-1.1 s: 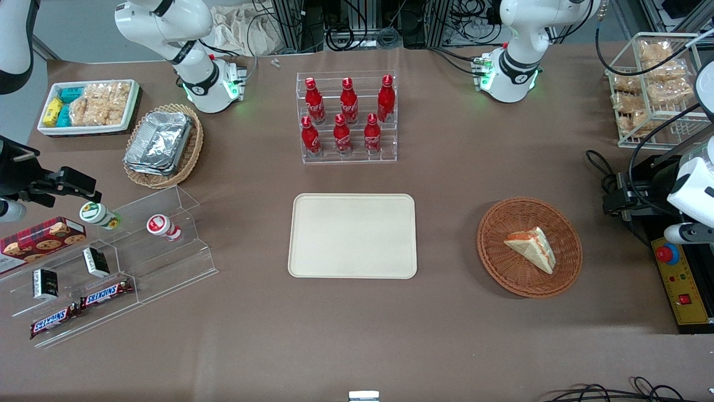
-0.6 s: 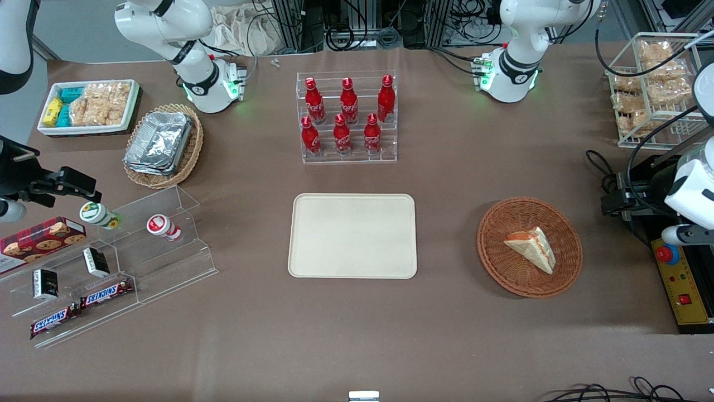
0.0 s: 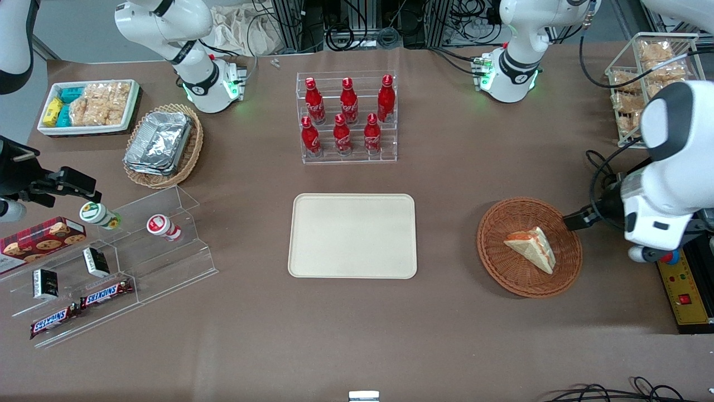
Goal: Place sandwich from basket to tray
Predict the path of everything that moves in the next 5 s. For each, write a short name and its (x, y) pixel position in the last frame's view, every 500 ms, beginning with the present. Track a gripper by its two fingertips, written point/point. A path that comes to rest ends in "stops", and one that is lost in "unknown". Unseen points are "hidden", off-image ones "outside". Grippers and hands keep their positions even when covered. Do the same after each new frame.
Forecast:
gripper: (570, 228)/(603, 208) (544, 236)/(569, 212) (537, 244)/(559, 221) (531, 242)/(552, 221) (533, 240)/(554, 220) (534, 241)/(555, 221) (534, 243)/(554, 223) (544, 251)/(563, 230) (540, 254)/(558, 231) (533, 256)/(550, 234) (529, 254)/(544, 235)

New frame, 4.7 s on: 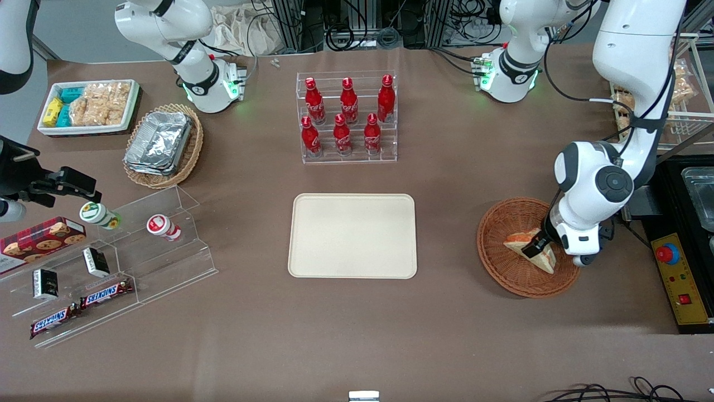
wrapped triangular sandwich: (533, 248) (537, 248) (548, 248) (538, 246) (481, 248) (431, 248) (408, 242) (398, 240) stops
gripper: (530, 255)/(547, 233) (531, 252)/(541, 240) (546, 249)/(553, 242) (563, 245)/(571, 241) (473, 242)/(481, 241) (424, 250)/(431, 249) (407, 240)/(413, 240) (395, 233)/(400, 233) (389, 237)/(407, 236) (432, 244)/(467, 236) (497, 238)/(533, 223)

